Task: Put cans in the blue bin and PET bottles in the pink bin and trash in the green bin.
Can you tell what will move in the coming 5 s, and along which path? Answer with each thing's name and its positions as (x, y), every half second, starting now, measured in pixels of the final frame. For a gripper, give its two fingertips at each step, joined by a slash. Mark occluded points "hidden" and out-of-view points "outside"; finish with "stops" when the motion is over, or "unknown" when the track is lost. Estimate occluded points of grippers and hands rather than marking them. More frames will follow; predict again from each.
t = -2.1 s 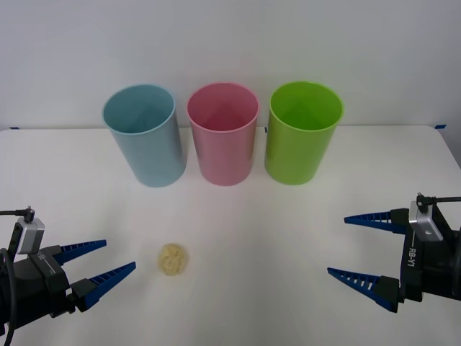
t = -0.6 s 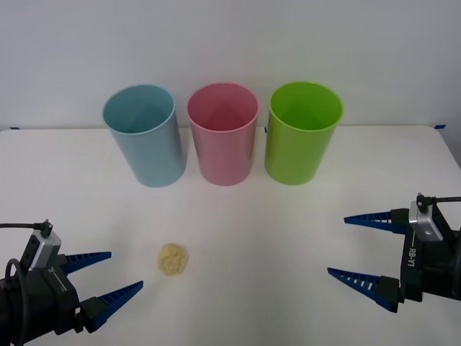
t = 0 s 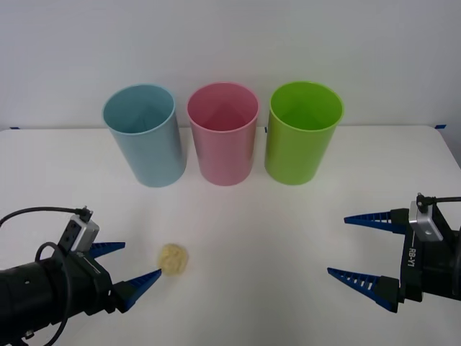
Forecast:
robot's left gripper: (158, 274)/(125, 248) (155, 272)/(121, 247) (164, 271)/(129, 249) (161, 271)/(127, 248) (170, 271)/(137, 247) (176, 276)/(143, 252) (181, 273)/(148, 250) (188, 272)/(154, 250) (191, 270)/(158, 248) (191, 267)/(160, 246) (179, 259)/(172, 254)

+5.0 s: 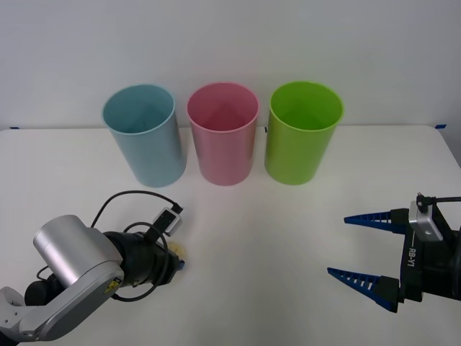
crumpled yellow paper ball: (171, 257) (173, 253) (167, 243) (167, 223) (171, 197) (181, 156) (198, 99) (233, 44) (273, 36) (285, 48) (297, 68)
robot's left gripper: (179, 259)/(172, 254) (179, 254)/(176, 252) (173, 243)/(171, 241) (177, 231)/(175, 228) (179, 209)/(177, 207) (193, 157)/(191, 154) (211, 91)/(209, 89) (256, 34)/(253, 33) (292, 30)/(289, 30) (300, 47)/(296, 46) (309, 71)/(305, 71)

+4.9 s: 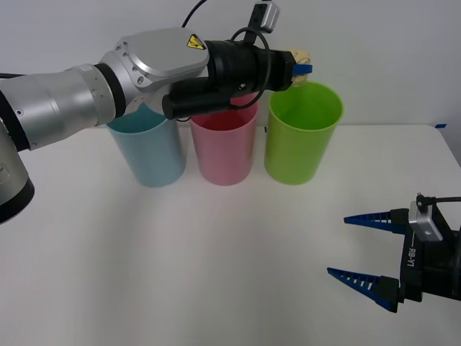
crumpled yellow paper ball: (296, 67) (301, 77) (304, 79) hidden hidden hidden hidden hidden hidden hidden hidden
robot's left gripper: (308, 68)/(305, 68) (312, 77)/(308, 76) (316, 80)/(304, 77) (331, 81)/(291, 74) (337, 59)/(295, 52) (334, 5)/outside outside (223, 31)/(205, 16) (180, 35)/(167, 3) (134, 94)/(127, 48) (123, 174)/(112, 124)

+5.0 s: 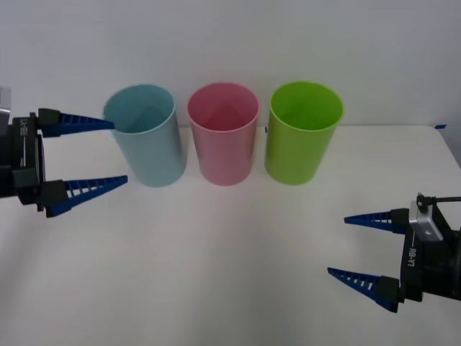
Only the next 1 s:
robot's left gripper: (123, 174)/(112, 124) (144, 240)/(125, 196) (160, 268)/(136, 231)

